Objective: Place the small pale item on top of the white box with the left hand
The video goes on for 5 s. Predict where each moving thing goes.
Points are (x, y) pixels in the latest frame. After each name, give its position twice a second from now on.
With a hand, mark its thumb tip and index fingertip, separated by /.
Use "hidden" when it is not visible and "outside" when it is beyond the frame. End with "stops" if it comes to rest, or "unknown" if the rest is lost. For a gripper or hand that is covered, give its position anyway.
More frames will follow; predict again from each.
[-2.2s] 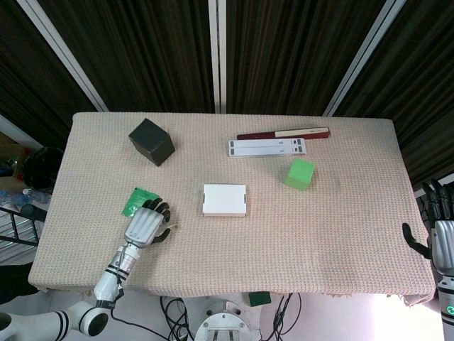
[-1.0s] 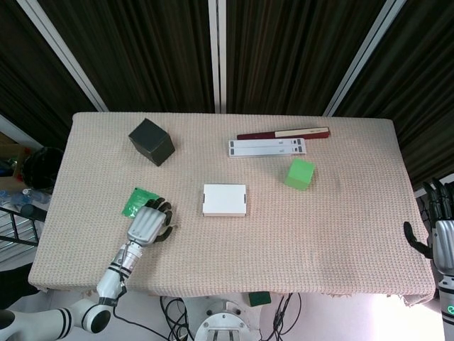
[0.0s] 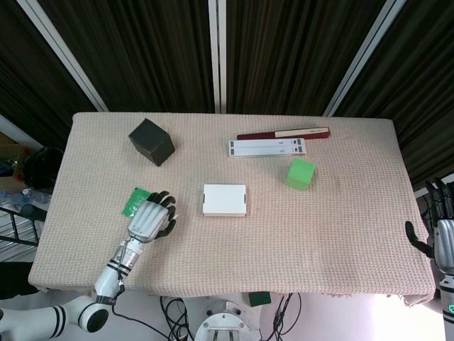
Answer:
small pale strip: (170, 220) (195, 209) (224, 199) (226, 196) stops
left robot hand: (175, 221)/(170, 219) (201, 211)/(196, 209) (230, 203)/(226, 200) (229, 198)/(225, 197) (226, 199)/(223, 197) (225, 199)/(221, 197) (224, 198)/(221, 196) (225, 198)/(221, 196) (225, 200)/(227, 187) (227, 205)/(237, 173) (230, 209)/(237, 177)
right robot hand: (408, 222)/(428, 183) (416, 219)/(432, 186) (426, 216)/(438, 190) (424, 215)/(438, 190) (424, 215)/(438, 190) (423, 215)/(438, 190) (420, 215)/(437, 190) stops

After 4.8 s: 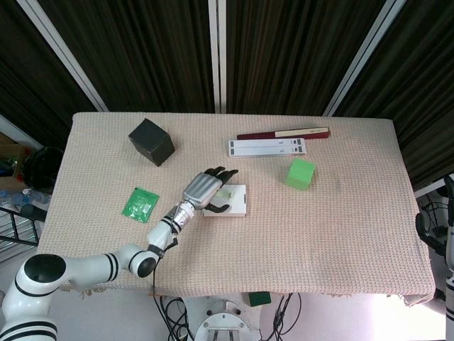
left robot hand: (229, 206)/(238, 171) (231, 214)/(236, 185) (231, 215)/(234, 187) (226, 217)/(227, 193) (230, 218)/(231, 195) (231, 222)/(234, 197) (233, 225)/(236, 199) (235, 225)/(237, 199) (237, 226)/(239, 200) (238, 226)/(240, 201) (239, 223)/(241, 197)

